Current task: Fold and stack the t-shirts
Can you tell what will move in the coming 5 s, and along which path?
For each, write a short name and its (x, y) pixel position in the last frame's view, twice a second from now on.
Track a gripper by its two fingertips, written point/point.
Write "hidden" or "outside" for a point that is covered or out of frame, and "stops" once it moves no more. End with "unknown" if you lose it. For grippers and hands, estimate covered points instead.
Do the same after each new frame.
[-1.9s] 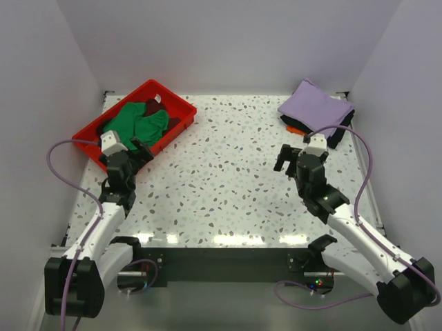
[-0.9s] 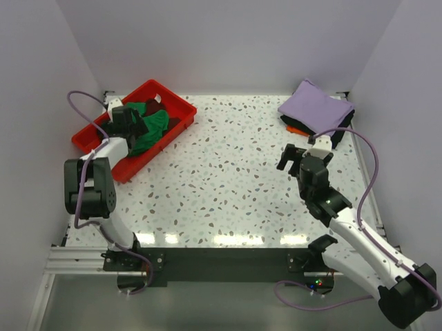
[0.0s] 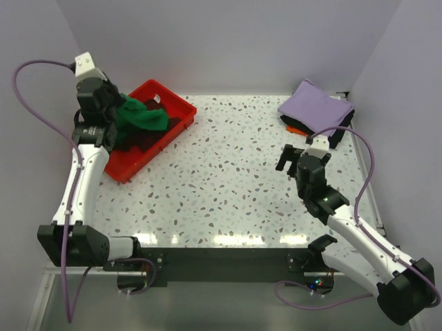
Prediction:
green t-shirt: (135, 119) (158, 110) (219, 167) (233, 191) (238, 201) (238, 201) (248, 195) (245, 186) (243, 187) (242, 186) (222, 170)
robot's left gripper: (113, 88)/(115, 87) (142, 18)/(144, 19) (182, 66)/(193, 72) (174, 157)/(192, 156) (173, 173)/(190, 172) (193, 190)/(208, 191) (219, 164)/(233, 165) (225, 144)/(240, 146) (214, 158)/(230, 160) (219, 163)/(234, 164) (220, 138)/(234, 138)
robot's right gripper: (282, 154)/(307, 159) (282, 155)/(307, 160) (282, 157)/(307, 162) (267, 165)/(290, 167) (263, 179)/(285, 181) (258, 183)/(280, 184) (253, 191)/(274, 191) (241, 196)/(260, 195) (241, 184)/(262, 182) (234, 187)/(254, 185) (217, 180)/(235, 179)

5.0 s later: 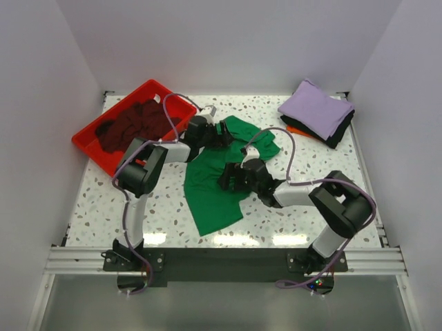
green t-shirt: (222, 170) (221, 163) (221, 159) (221, 159) (221, 159) (221, 159) (221, 159) (230, 146) (210, 147) stops
robot's left gripper: (219, 139)/(234, 139) (218, 117)/(234, 119) (174, 154)/(191, 153) (172, 197)/(184, 196) (179, 209)/(185, 209) (179, 213)/(186, 213) (183, 211)/(183, 211) (169, 148)/(169, 148) (150, 138)/(150, 138) stops
robot's right gripper: (218, 181)/(236, 180) (210, 170)/(229, 170) (213, 165)/(232, 164) (225, 162)/(246, 161) (236, 166)/(258, 165) (238, 168)/(260, 167) (241, 168)/(262, 168) (245, 170)/(267, 170) (238, 176)/(256, 176) (225, 171)/(237, 171) (220, 176)/(230, 175)

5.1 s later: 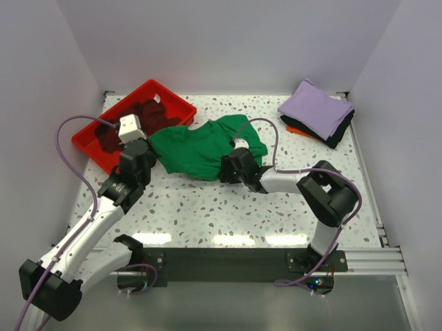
green t-shirt: (209, 148) (211, 150) (222, 127) (220, 161) (222, 167) (222, 167) (222, 167) (222, 167) (215, 160) (209, 115) (217, 132)
robot's left gripper: (149, 139)/(149, 139) (146, 140)/(146, 140) (125, 92)/(125, 92) (140, 143)/(140, 143) (144, 141)/(144, 141) (143, 140)/(143, 140) (143, 139)/(143, 139) (144, 138)/(144, 138) (151, 136)/(151, 136) (122, 68)/(122, 68) (50, 64)/(50, 64)
robot's right gripper: (220, 175)/(229, 175) (231, 173)/(231, 173) (280, 107)/(280, 107) (273, 166)/(291, 168) (264, 186)/(277, 187) (249, 207)/(262, 207) (249, 216)/(262, 216) (255, 216)/(255, 216) (265, 169)/(265, 169) (296, 88)/(296, 88) (368, 81)/(368, 81)

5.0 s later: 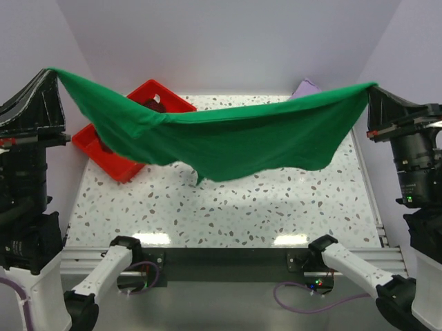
green t-shirt: (218, 134) (213, 175) (254, 117) (218, 151) (226, 182) (238, 186) (242, 187) (242, 187) (242, 180) (242, 177) (243, 175)
robot's left gripper: (51, 64)/(51, 64) (144, 47)/(144, 47) (129, 71)/(129, 71) (71, 89)/(71, 89) (167, 47)/(167, 47) (203, 110)/(222, 111) (193, 127)/(212, 130) (191, 149)/(210, 150) (191, 137)/(209, 137) (195, 131)/(213, 130) (189, 136)/(209, 137)
robot's right gripper: (370, 82)/(370, 82) (333, 91)/(333, 91) (347, 97)/(347, 97) (380, 105)/(380, 105) (352, 110)/(352, 110) (324, 128)/(348, 137) (289, 145)/(311, 152) (279, 162)/(298, 170) (280, 155)/(298, 166) (282, 150)/(300, 161) (267, 155)/(287, 161)

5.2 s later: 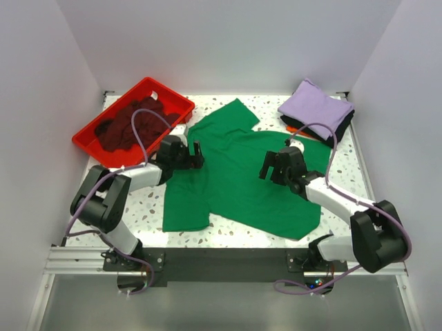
green t-shirt: (243, 174) (243, 173) (245, 163) (245, 160) (245, 160) (245, 160) (245, 160) (245, 160) (247, 159) stops
robot's left gripper: (184, 159)/(203, 159) (185, 161)/(204, 160) (188, 146)/(208, 145) (172, 144)/(194, 142) (147, 185)/(164, 178) (151, 194)/(163, 189) (156, 198)/(164, 195) (162, 196)/(164, 195) (164, 187)/(164, 187) (168, 144)/(168, 144) (172, 144)/(172, 144)
robot's right gripper: (261, 172)/(282, 177) (259, 178)/(280, 184) (257, 166)/(278, 172) (252, 155)/(273, 160) (251, 150)/(271, 156) (251, 154)/(271, 160) (252, 153)/(271, 159) (252, 154)/(272, 160) (252, 157)/(271, 163) (256, 173)/(277, 176) (265, 189)/(286, 193)

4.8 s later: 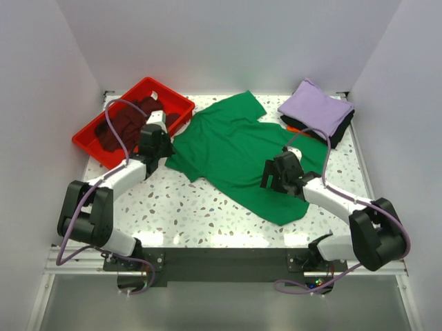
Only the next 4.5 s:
robot's right gripper: (263, 183)/(284, 188) (259, 181)/(280, 185) (253, 158)/(275, 161) (278, 196)/(301, 203) (279, 206)/(300, 214) (288, 208)/(288, 208) (294, 192)/(305, 197) (292, 209)/(301, 212) (287, 222)/(296, 224) (285, 228)/(293, 230)

